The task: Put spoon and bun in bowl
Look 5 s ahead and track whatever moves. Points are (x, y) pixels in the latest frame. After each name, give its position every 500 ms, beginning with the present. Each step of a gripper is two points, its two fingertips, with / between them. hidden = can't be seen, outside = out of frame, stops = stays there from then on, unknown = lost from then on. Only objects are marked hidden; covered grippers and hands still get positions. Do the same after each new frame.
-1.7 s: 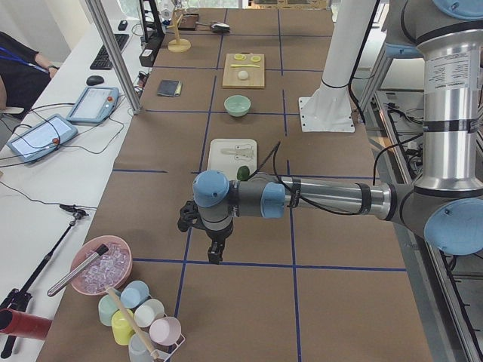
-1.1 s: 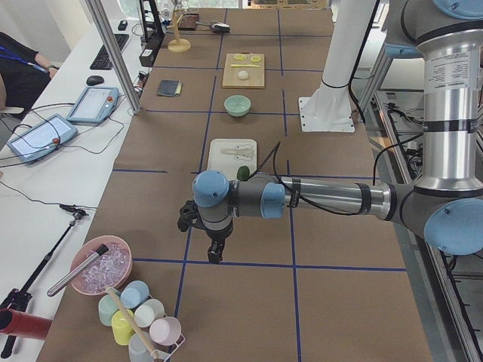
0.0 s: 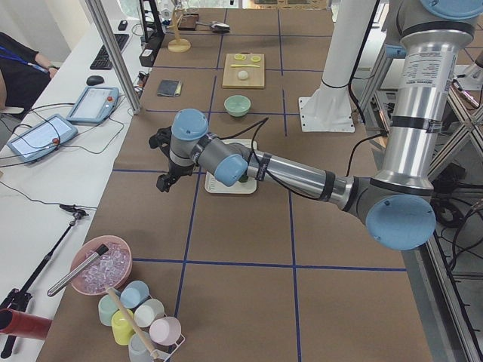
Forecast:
white spoon: (236, 152) (236, 152) (236, 152) (236, 152) (236, 152) (237, 149) (236, 143) (232, 116) (231, 111) stops
robot's left gripper: (168, 190)/(189, 175) (175, 151)/(192, 136) (204, 144)/(214, 129) (222, 153)/(227, 138) (227, 156)/(230, 144) (229, 153)/(230, 148) (229, 147)/(230, 144) (226, 121)/(226, 118) (223, 109)/(222, 107) (227, 108)/(225, 105) (231, 110)/(228, 101)

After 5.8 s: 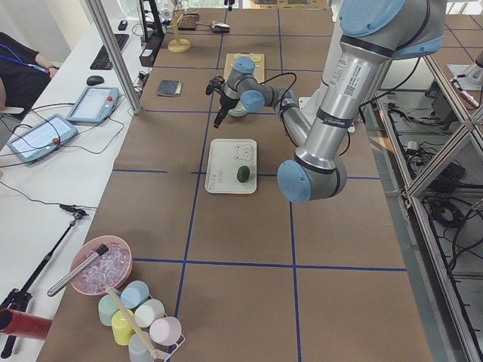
round white bun: hidden (243, 75) (243, 75) (243, 75) (243, 75) (243, 75) (240, 77) (237, 79) (237, 87) (238, 97) (239, 105)
robot's left gripper: (214, 129)/(222, 118) (180, 179)/(196, 166) (182, 242)/(195, 219) (212, 261)/(219, 234) (213, 260)/(220, 233) (213, 259)/(220, 232) stops
robot's right gripper: (232, 14)/(228, 8) (238, 25)/(234, 21) (248, 42)/(245, 37) (252, 60)/(250, 53) (248, 74)/(245, 66) (246, 78)/(244, 71) (244, 76)/(244, 74) (240, 78)/(240, 77) (234, 93)/(234, 92) (238, 102)/(238, 101) (238, 105)/(238, 97)

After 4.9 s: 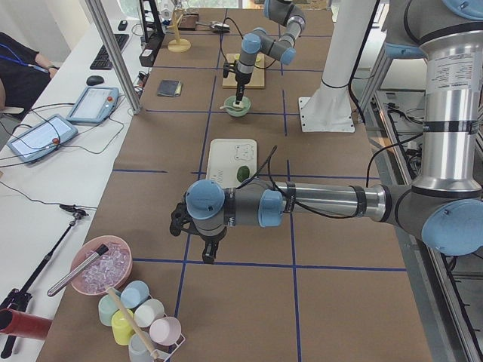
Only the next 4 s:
robot's left gripper: (213, 255)/(220, 228) (211, 255)/(219, 228) (210, 256)/(218, 229) (211, 259)/(219, 232) (211, 263)/(219, 236) (214, 266)/(222, 239) stops
robot's right gripper: (238, 105)/(238, 99) (232, 98)/(232, 88) (223, 66)/(221, 59) (227, 32)/(222, 25) (240, 9)/(237, 2) (247, 8)/(245, 1) stops

